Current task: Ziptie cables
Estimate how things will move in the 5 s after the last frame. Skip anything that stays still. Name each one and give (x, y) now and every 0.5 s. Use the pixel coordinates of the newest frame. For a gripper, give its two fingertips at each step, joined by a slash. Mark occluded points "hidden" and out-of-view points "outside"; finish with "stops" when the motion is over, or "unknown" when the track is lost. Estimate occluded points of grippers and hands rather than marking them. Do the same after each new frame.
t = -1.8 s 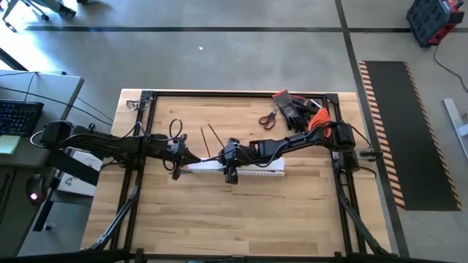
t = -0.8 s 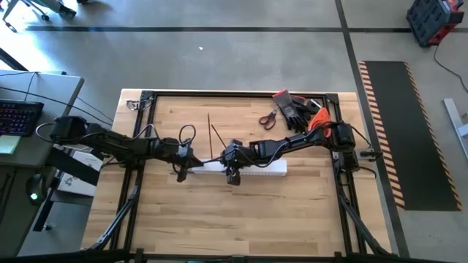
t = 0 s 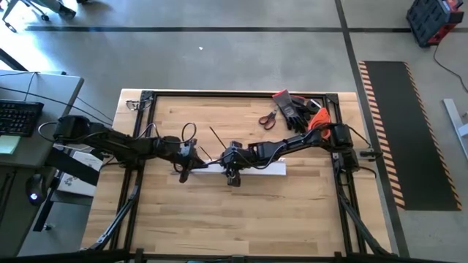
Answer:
black zip tie: (207, 155) (207, 156) (204, 136) (205, 135) (206, 133) (206, 134) (205, 136) (207, 140) (209, 145) (211, 147) (212, 148)
black zip tie: (222, 143) (222, 145) (221, 142) (222, 142) (222, 141) (227, 141) (234, 141) (231, 143) (228, 146) (230, 144) (233, 142)
robot's left gripper: (208, 167)/(208, 167) (212, 163)/(212, 163) (212, 154)/(212, 156) (212, 150)/(212, 156) (212, 149)/(212, 154) (212, 149)/(212, 155) (212, 143)/(213, 148) (220, 148)/(220, 151) (229, 156)/(229, 159) (230, 159)/(230, 163) (232, 159)/(231, 163)
robot's right gripper: (223, 172)/(224, 163) (222, 171)/(222, 162) (222, 168)/(222, 166) (225, 164)/(225, 162) (242, 163)/(240, 151) (247, 169)/(245, 158) (247, 164)/(245, 155) stops

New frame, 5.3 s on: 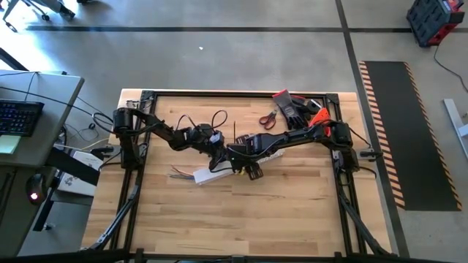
white slotted cable duct: (239, 164) (239, 164) (240, 164) (240, 163) (238, 161) (235, 159) (233, 157) (233, 157) (234, 158) (234, 159) (238, 157)
black cable bundle with coloured wire ends: (221, 169) (221, 169) (222, 169) (221, 169) (219, 166) (217, 162) (216, 160) (215, 159) (216, 160) (216, 161) (220, 160)
black zip tie: (213, 149) (213, 149) (214, 149) (213, 149) (209, 148) (203, 148) (200, 150) (198, 151) (193, 155) stops
robot's left gripper: (232, 159)/(232, 163) (231, 158)/(231, 162) (232, 158)/(232, 162) (232, 157)/(232, 162) (228, 149)/(228, 153) (222, 142)/(222, 147) (229, 158)/(227, 166) (227, 150)/(224, 161) (182, 151)/(185, 159) (187, 163)/(187, 163) (199, 162)/(199, 162)

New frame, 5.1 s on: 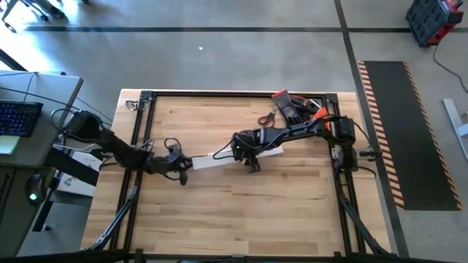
white duct cover: (238, 156) (240, 155) (242, 154) (244, 152) (246, 149) (247, 149) (249, 151) (250, 156) (252, 161) stops
white slotted cable duct: (238, 156) (241, 156) (243, 156) (245, 154) (247, 152) (248, 151) (249, 153) (250, 158) (252, 162) (250, 159) (248, 160)
black cable bundle with coloured wire ends: (221, 160) (223, 160) (225, 161) (228, 160) (229, 158) (230, 158) (232, 160) (233, 164) stops
black zip tie: (197, 156) (200, 155) (203, 155) (205, 153) (207, 148) (208, 147) (211, 146) (217, 144) (222, 142) (218, 139) (217, 141)
robot's left gripper: (200, 162)/(200, 162) (205, 164)/(205, 164) (208, 173)/(208, 173) (209, 169)/(209, 169) (210, 169)/(210, 169) (209, 170)/(209, 170) (209, 171)/(209, 171) (202, 175)/(202, 175) (205, 171)/(204, 175) (210, 164)/(210, 172) (214, 158)/(214, 162)
robot's right gripper: (244, 162)/(242, 153) (248, 165)/(246, 156) (248, 164)/(246, 155) (250, 159)/(247, 150) (247, 153)/(244, 144) (252, 160)/(249, 152) (253, 149)/(249, 141) (257, 162)/(254, 154) (257, 169)/(254, 161) stops

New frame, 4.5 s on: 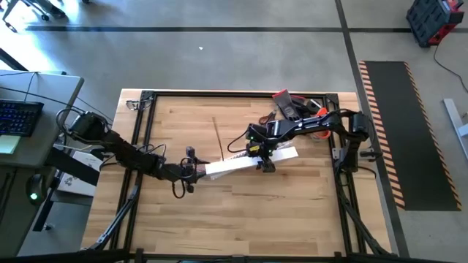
white duct cover: (252, 161) (250, 162) (249, 159) (249, 154) (247, 155) (246, 155) (246, 153) stops
robot's left gripper: (210, 164)/(210, 172) (214, 158)/(214, 162) (215, 159)/(215, 159) (206, 159)/(206, 159) (201, 163)/(201, 163) (208, 171)/(208, 171) (210, 172)/(210, 172) stops
robot's right gripper: (256, 169)/(254, 162) (254, 169)/(252, 162) (256, 168)/(254, 160) (255, 155)/(251, 147) stops

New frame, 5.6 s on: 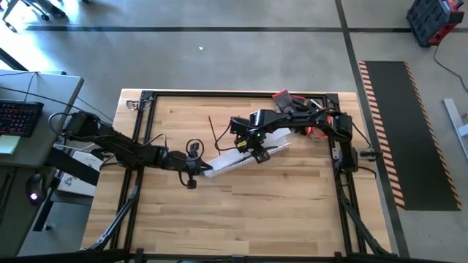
white duct cover: (246, 149) (247, 148) (247, 148) (247, 148) (247, 148) (247, 148) (249, 148) (257, 146) (266, 154) (271, 183) (270, 184)
white slotted cable duct: (246, 157) (247, 157) (247, 157) (247, 157) (248, 156) (248, 156) (260, 150) (265, 148) stops
black cable bundle with coloured wire ends: (230, 164) (230, 164) (230, 164) (230, 164) (231, 163) (231, 163) (238, 161) stops
robot's left gripper: (213, 168)/(213, 168) (212, 168)/(212, 168) (213, 168)/(213, 168) (213, 169)/(213, 169) (210, 167)/(210, 167) (215, 166)/(215, 166) (217, 170)/(217, 170) (217, 168)/(217, 168) (214, 161)/(214, 162) (214, 161)/(214, 162) (214, 157)/(214, 158)
robot's right gripper: (253, 155)/(249, 147) (253, 154)/(249, 146) (253, 155)/(249, 147) (253, 155)/(249, 148) (253, 154)/(249, 147) (254, 154)/(250, 147) (254, 154)/(250, 146) (255, 153)/(251, 145) (273, 163)/(271, 155) (272, 192)/(271, 182) (264, 188)/(262, 173)

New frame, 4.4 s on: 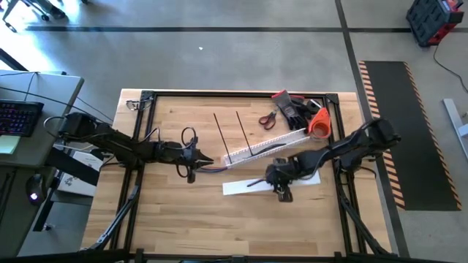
white duct cover: (271, 183) (270, 184) (268, 184) (268, 184) (268, 184) (266, 189) (264, 194) (263, 199) (262, 199) (261, 200) (259, 191)
white slotted cable duct: (266, 148) (266, 148) (266, 148) (266, 148) (267, 149) (263, 154) (259, 160) (255, 165) stops
black cable bundle with coloured wire ends: (240, 161) (240, 161) (240, 161) (240, 161) (240, 162) (237, 164) (234, 166) stops
black zip tie: (222, 138) (222, 138) (222, 138) (222, 138) (222, 142) (219, 142) (216, 143) stops
black zip tie: (244, 133) (244, 133) (244, 133) (244, 133) (243, 137) (240, 140) (236, 143) (233, 147) stops
robot's left gripper: (214, 162)/(214, 163) (214, 156)/(214, 157) (216, 165)/(216, 167) (227, 164)/(226, 170) (235, 170)/(235, 172) (221, 173)/(221, 173) (218, 172)/(218, 174) (217, 170)/(217, 177) (214, 175)/(214, 182) (214, 180)/(214, 186) (215, 179)/(215, 186)
robot's right gripper: (273, 191)/(272, 182) (268, 188)/(266, 174) (261, 176)/(262, 162) (256, 175)/(256, 163) (258, 184)/(259, 171) (248, 196)/(248, 183) (248, 199)/(248, 187) (248, 205)/(249, 190) (241, 203)/(244, 186) (243, 201)/(247, 188) (244, 199)/(245, 189)

